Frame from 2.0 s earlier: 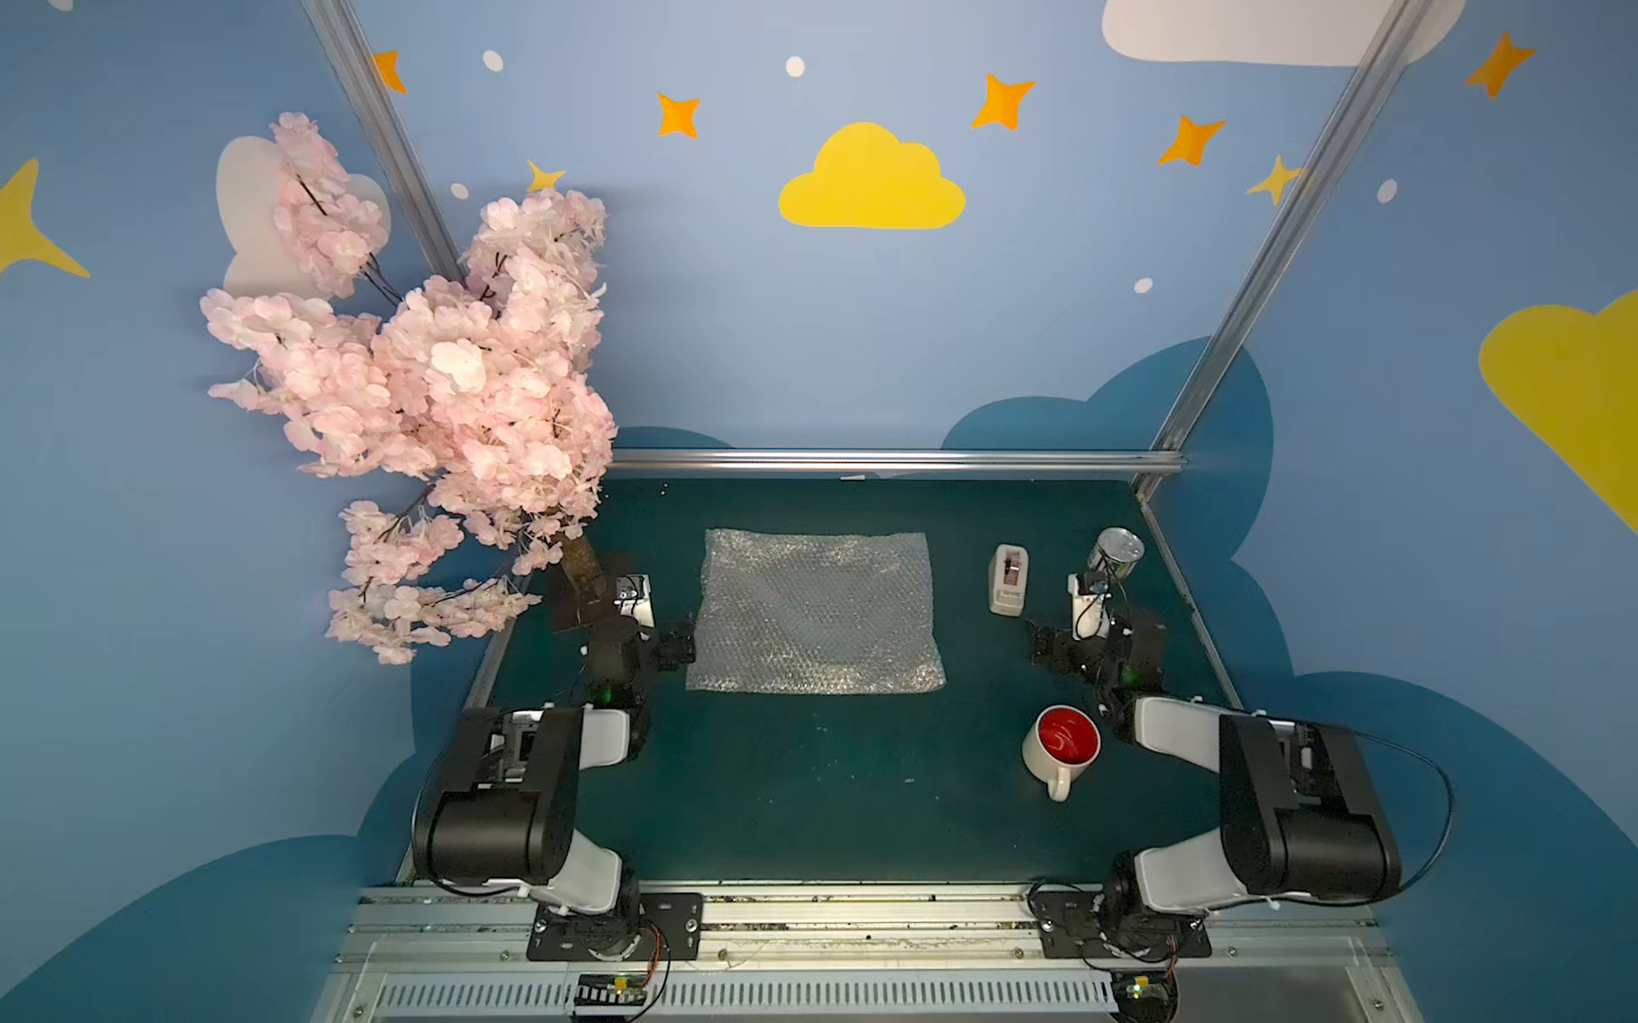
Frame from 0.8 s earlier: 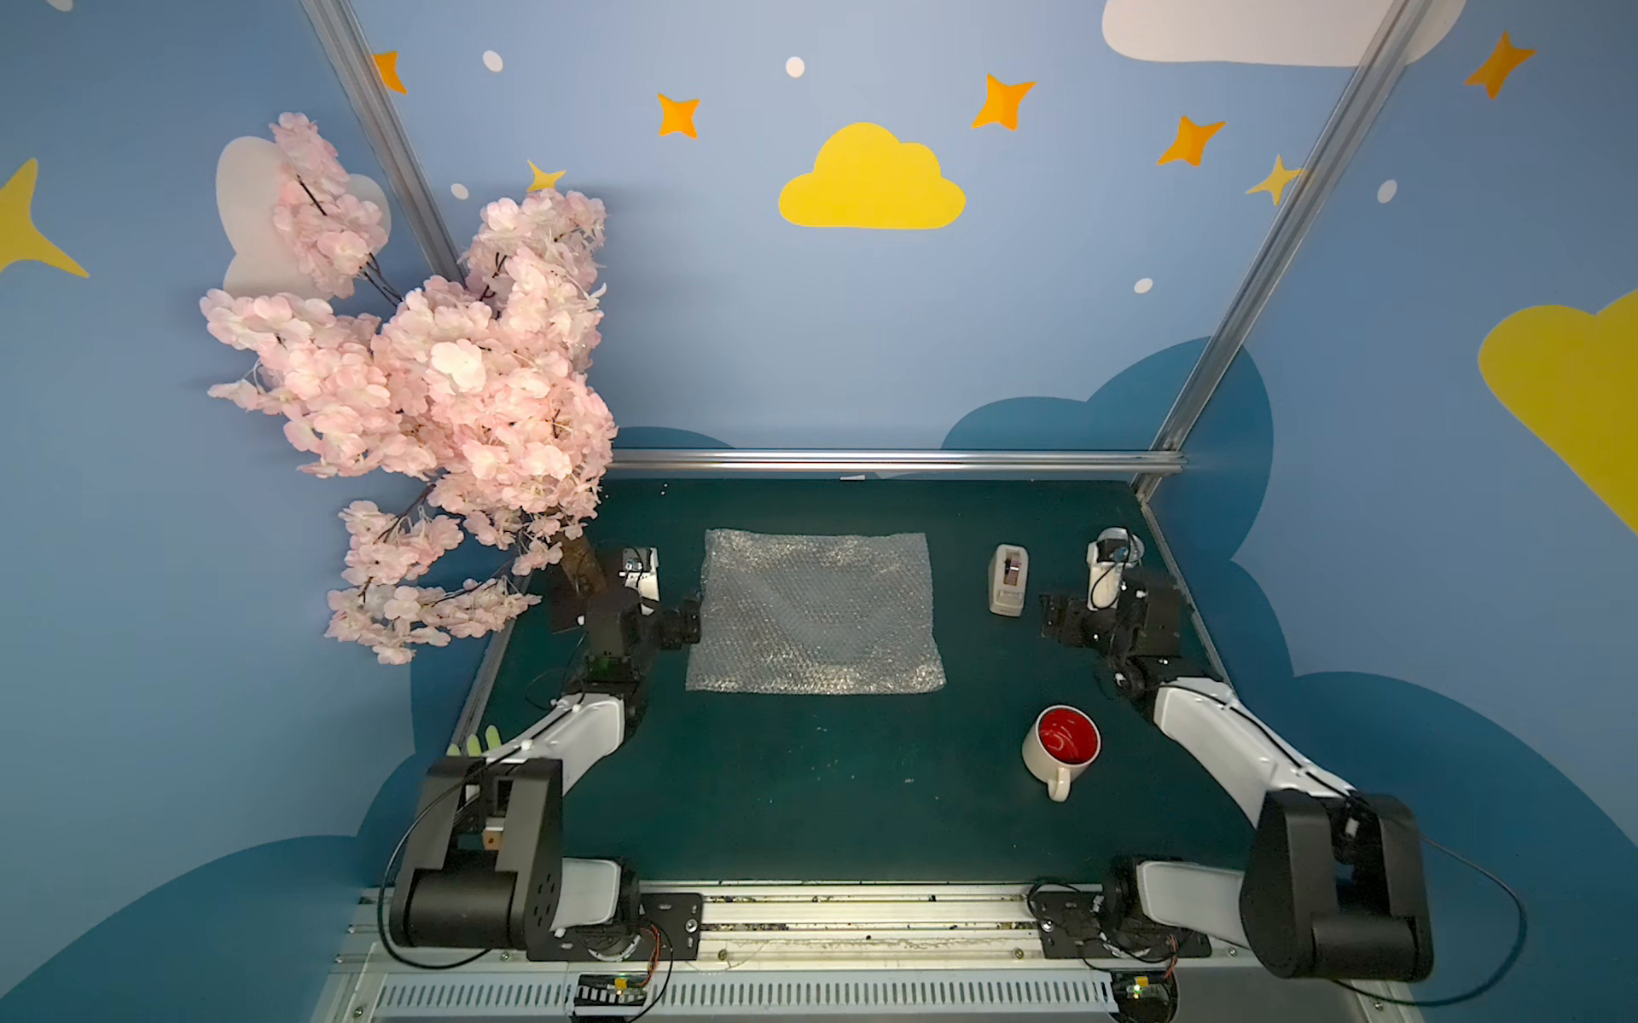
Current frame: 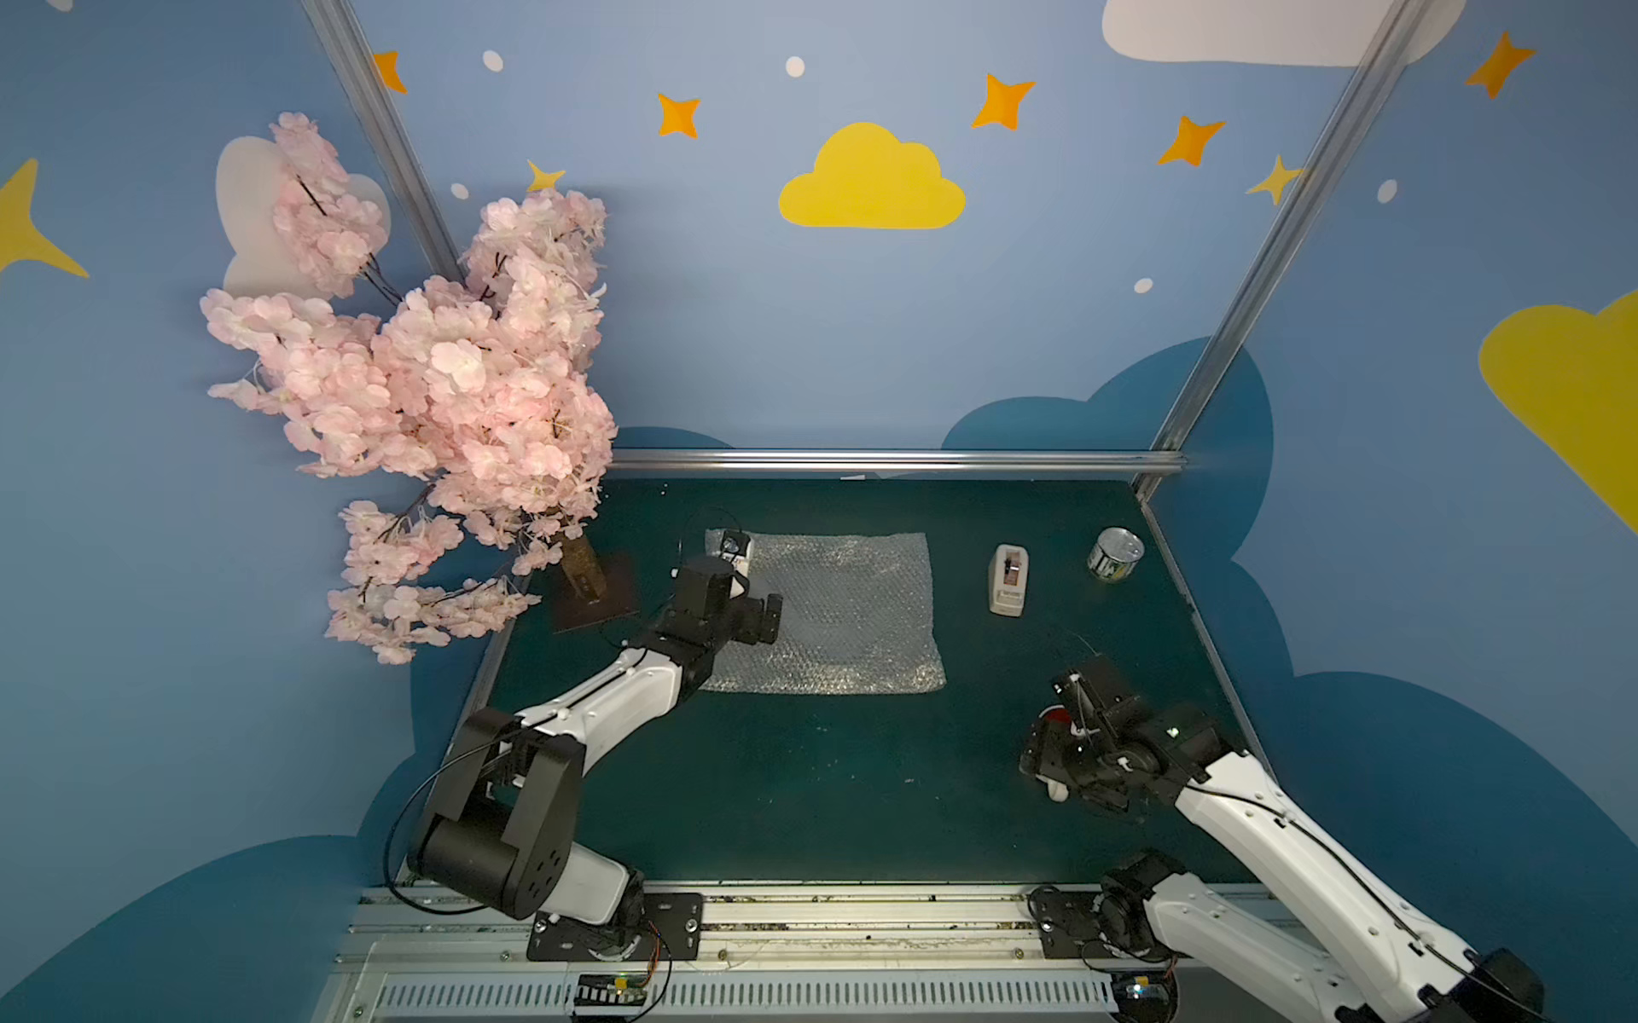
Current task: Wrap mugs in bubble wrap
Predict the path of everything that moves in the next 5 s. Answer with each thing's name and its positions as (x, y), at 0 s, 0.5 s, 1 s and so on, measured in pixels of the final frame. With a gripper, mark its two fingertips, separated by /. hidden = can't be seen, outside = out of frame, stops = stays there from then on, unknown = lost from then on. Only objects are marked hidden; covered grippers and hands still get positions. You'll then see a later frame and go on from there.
white mug with red interior: (1060, 749) (1057, 747) (1048, 728) (952, 632) (855, 596) (832, 596) stops
left gripper: (781, 596)/(775, 639) (781, 593)/(775, 637) (780, 594)/(775, 638) (765, 611)/(765, 657) (745, 619)/(750, 660) (742, 619)/(747, 660) (742, 621)/(747, 660) (742, 621)/(747, 656) (727, 635)/(715, 666) (712, 655)/(698, 675) (699, 675)/(691, 683)
right gripper: (1034, 731)/(1024, 772) (1055, 757)/(1042, 785) (1051, 744)/(1039, 769) (967, 657)/(960, 673) (870, 619)/(863, 632) (847, 614)/(842, 627) (839, 612)/(833, 624) (837, 603)/(844, 634) (904, 616)/(901, 650) (932, 642)/(925, 666) (939, 670)/(934, 680)

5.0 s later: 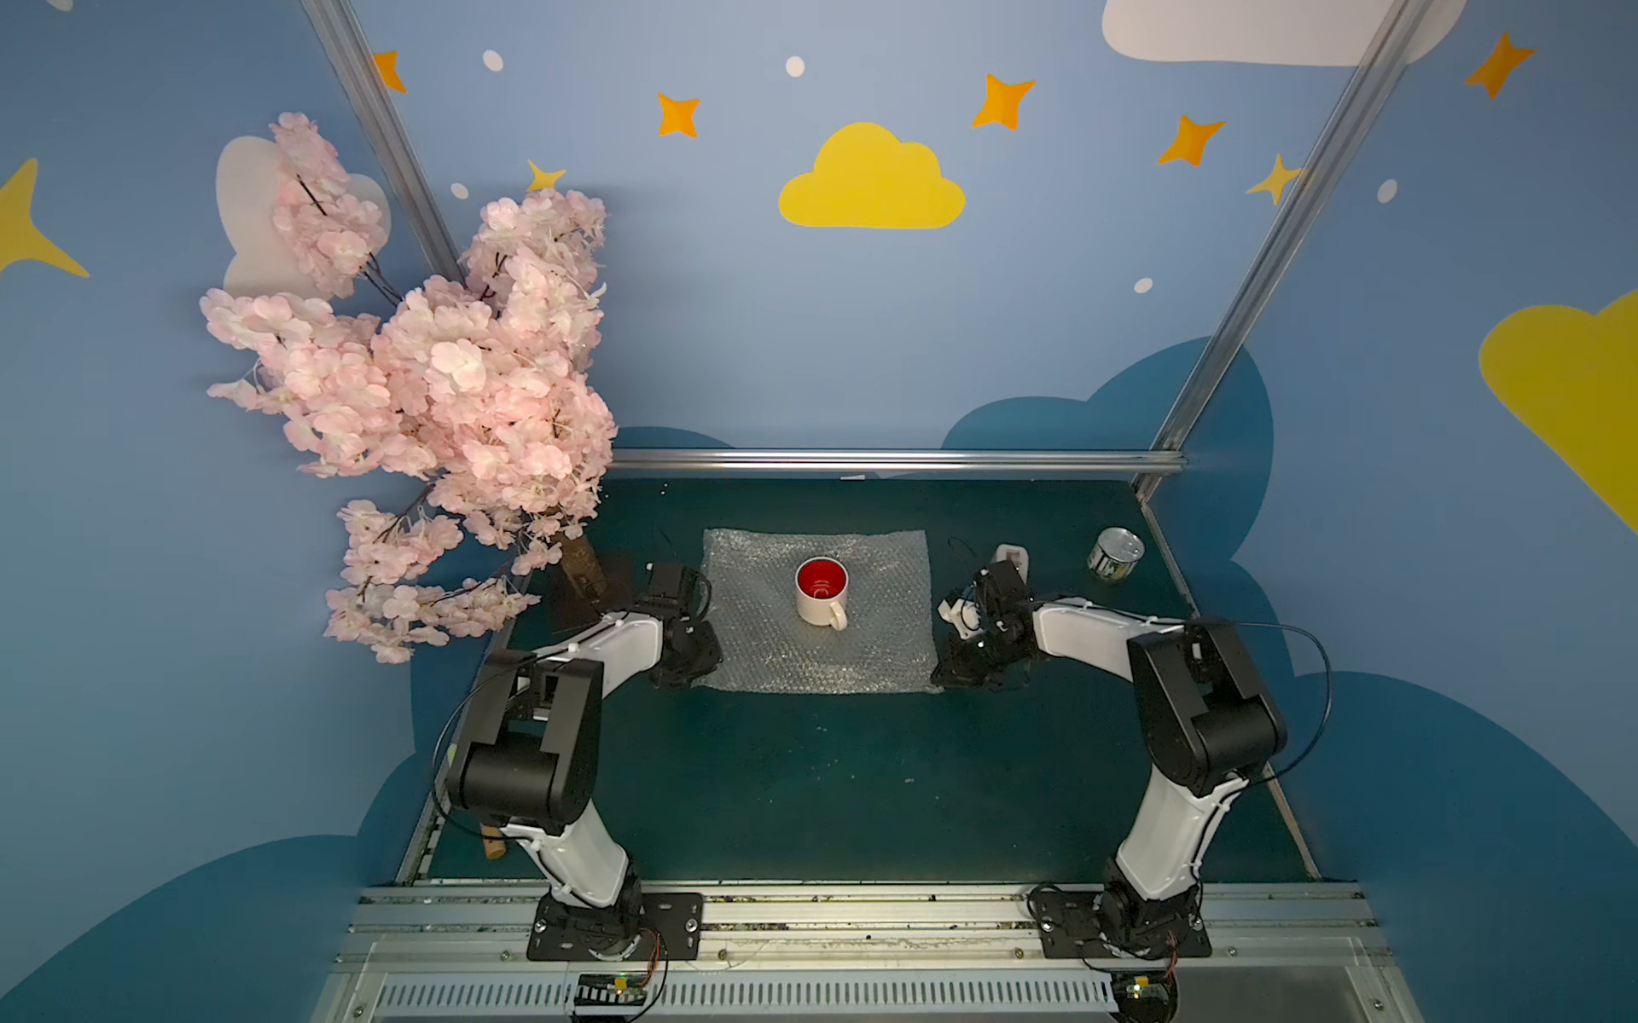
white mug with red interior: (822, 593) (828, 613) (834, 632) stops
bubble wrap sheet: (816, 614) (822, 632) (828, 650) (829, 639) (827, 632) (829, 629) stops
left gripper: (699, 675)/(691, 683) (706, 698)/(698, 706) (713, 721)/(706, 728) (743, 673)/(735, 680) (774, 634)/(769, 642) (806, 604)/(801, 611) (826, 604)/(821, 611) (832, 604)/(827, 611) (837, 599)/(828, 610) (824, 585)/(806, 606) (760, 560)/(749, 585)
right gripper: (939, 670)/(934, 680) (949, 687)/(945, 697) (958, 704)/(956, 714) (900, 648)/(897, 656) (855, 619)/(855, 627) (834, 614)/(837, 624) (839, 614)/(841, 624) (839, 609)/(842, 621) (827, 618)/(829, 628) stops

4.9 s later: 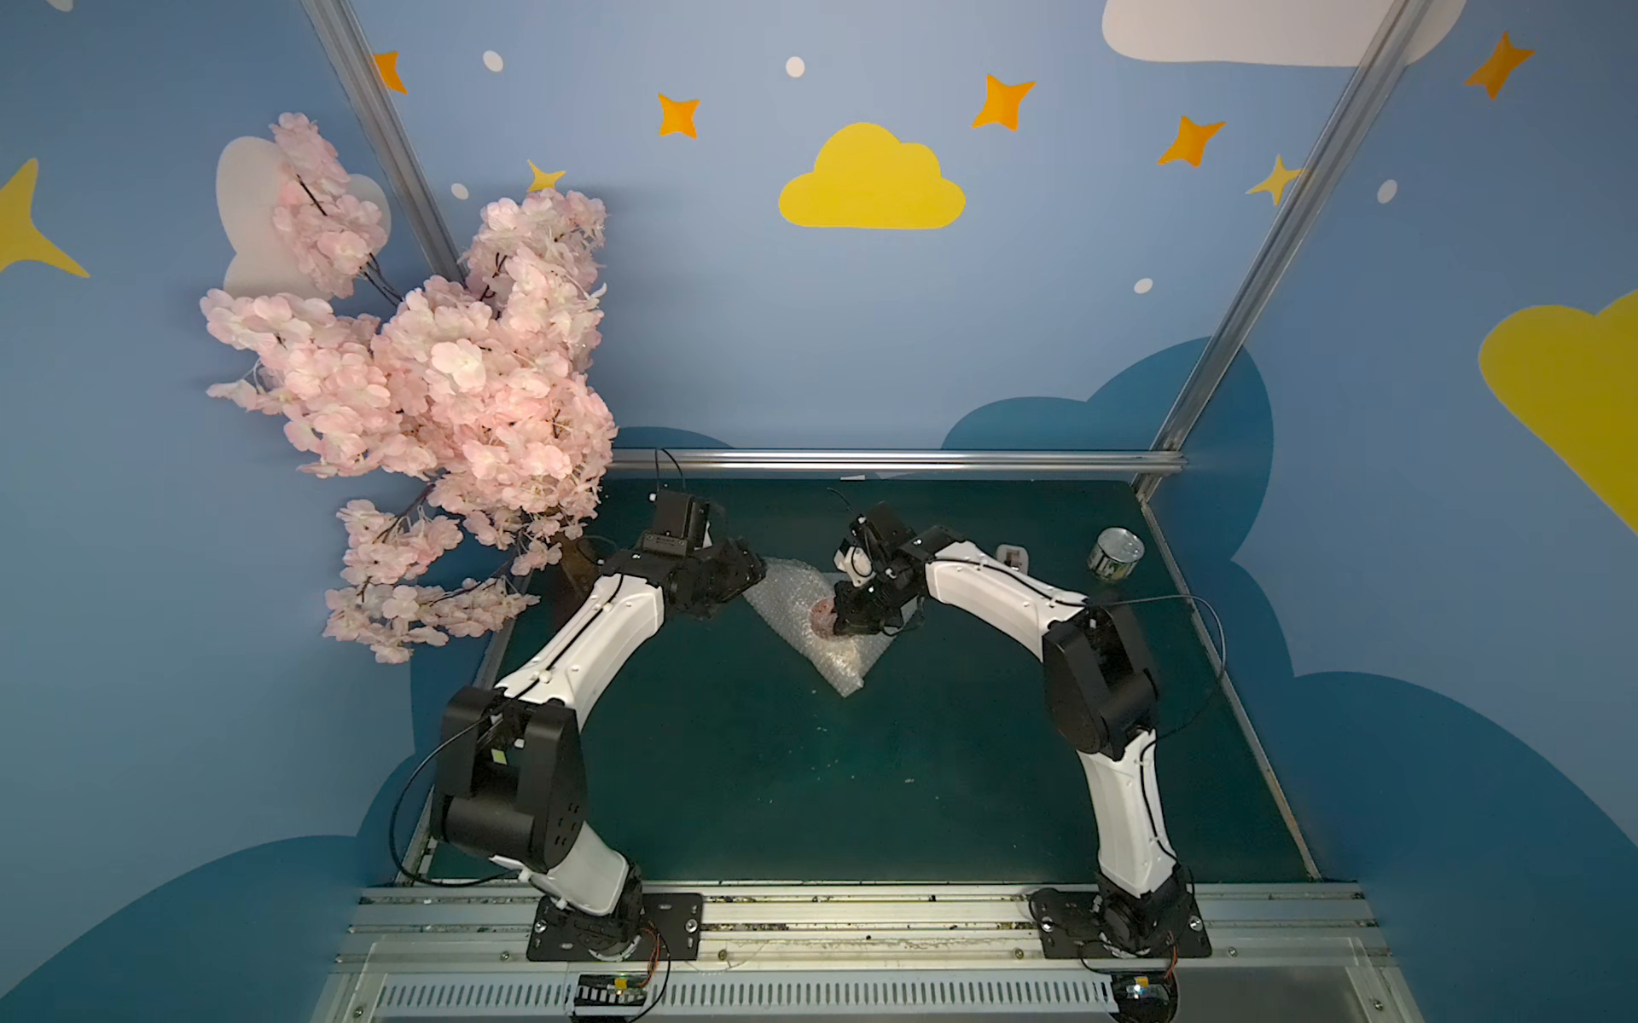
bubble wrap sheet: (829, 619) (828, 617) (827, 616) (833, 615) (844, 617) (853, 620) (855, 624) stops
left gripper: (763, 560)/(752, 583) (748, 558)/(733, 593) (742, 555)/(728, 586) (758, 568)/(753, 578) (798, 589)/(793, 597) (830, 607)/(825, 615) (839, 616)/(834, 624) (842, 625)/(837, 633) (853, 629)/(846, 636) (863, 625)/(855, 635) (841, 610)/(827, 624)
right gripper: (832, 621)/(837, 632) (829, 623)/(834, 633) (827, 624)/(832, 634) (827, 624)/(832, 634) (828, 624)/(833, 634) (834, 622)/(839, 633) (848, 613)/(855, 625) (850, 598)/(868, 615) (856, 594)/(872, 618) (862, 606)/(873, 623) (852, 619)/(863, 630)

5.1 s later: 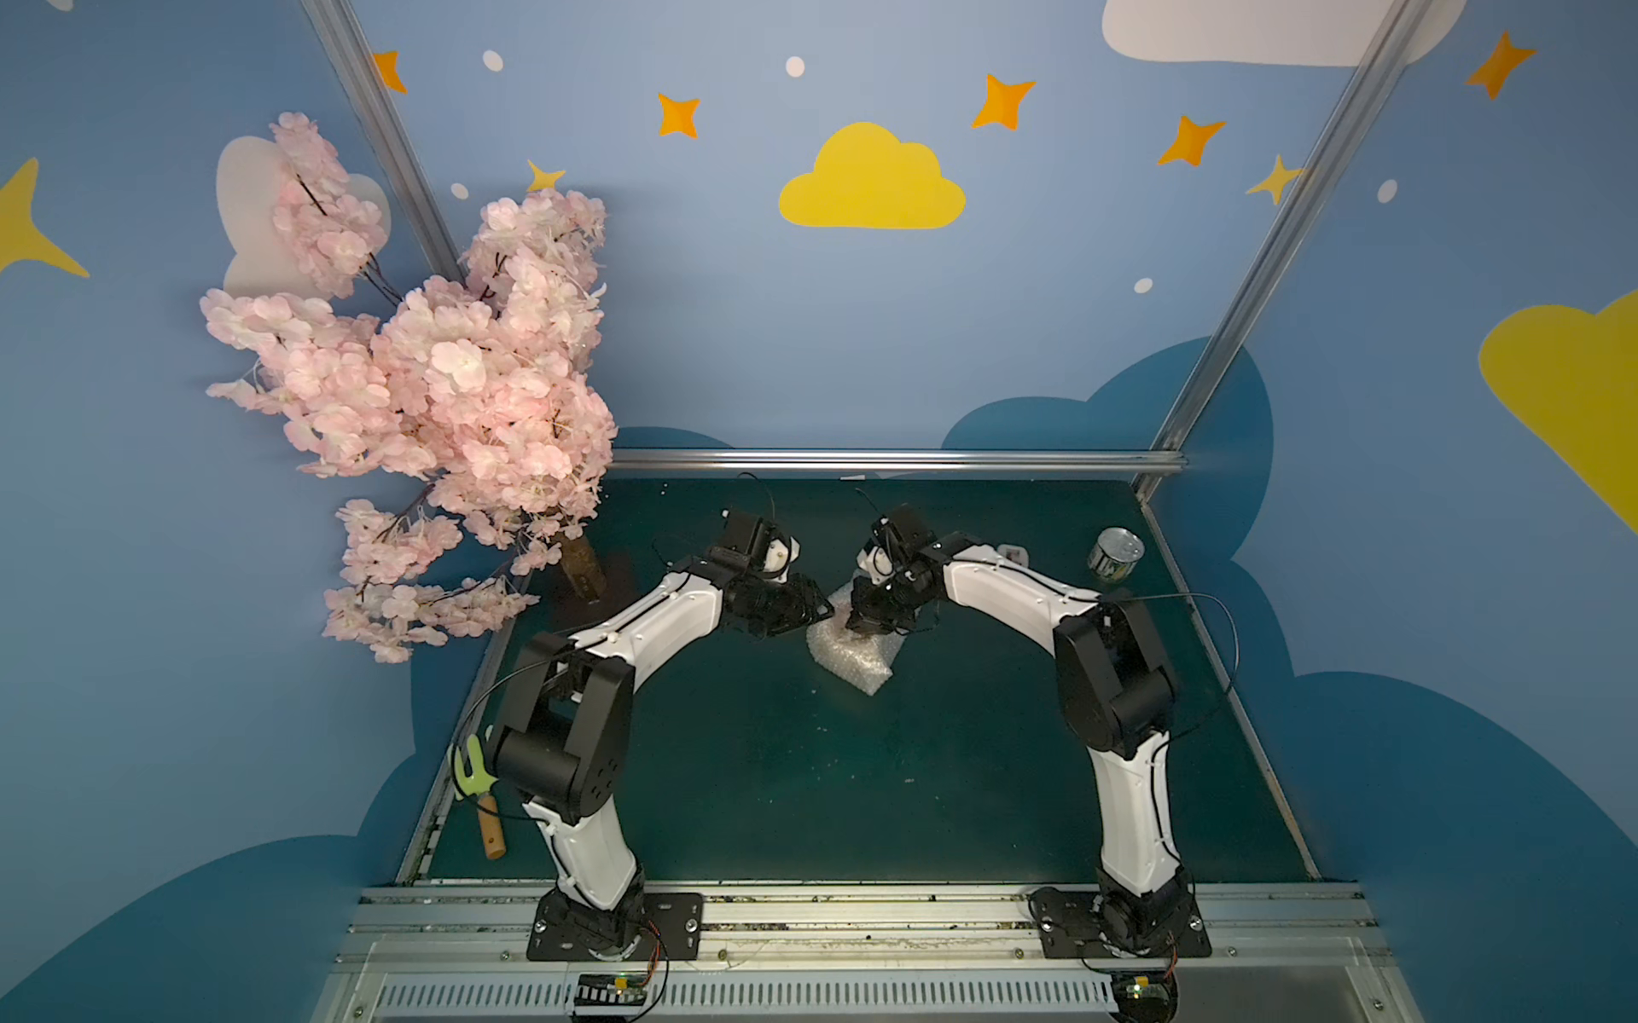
right gripper: (850, 621)/(860, 632) (850, 621)/(860, 632) (850, 621)/(860, 634) (853, 614)/(865, 632) (856, 600)/(877, 624) (864, 598)/(898, 619) (914, 578)/(950, 597) (935, 578)/(968, 602) (944, 575)/(970, 598) (949, 573)/(956, 583) (941, 560)/(946, 568)

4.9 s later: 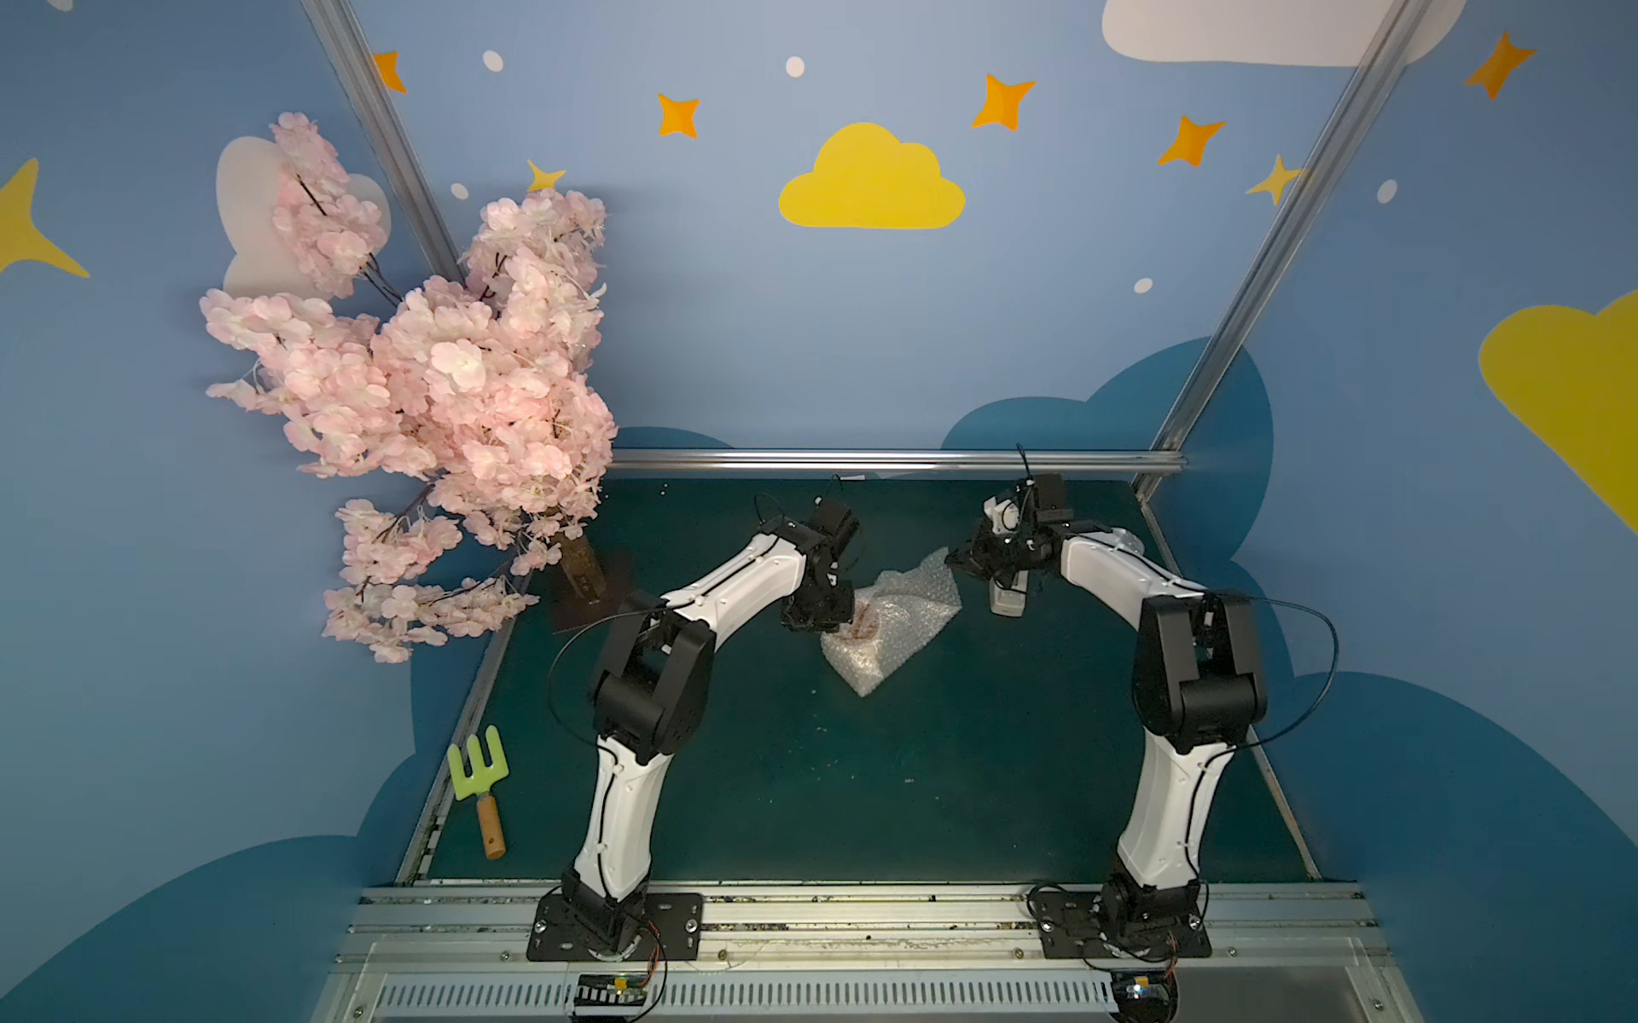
right gripper: (947, 555)/(952, 563) (915, 581)/(920, 588) (884, 606)/(887, 614) (865, 625)/(869, 632) (864, 630)/(869, 638) (863, 632)/(868, 639) (863, 632)/(868, 639) (865, 632)/(872, 639) (873, 613)/(893, 629) (906, 624)/(929, 640) (908, 625)/(923, 636)

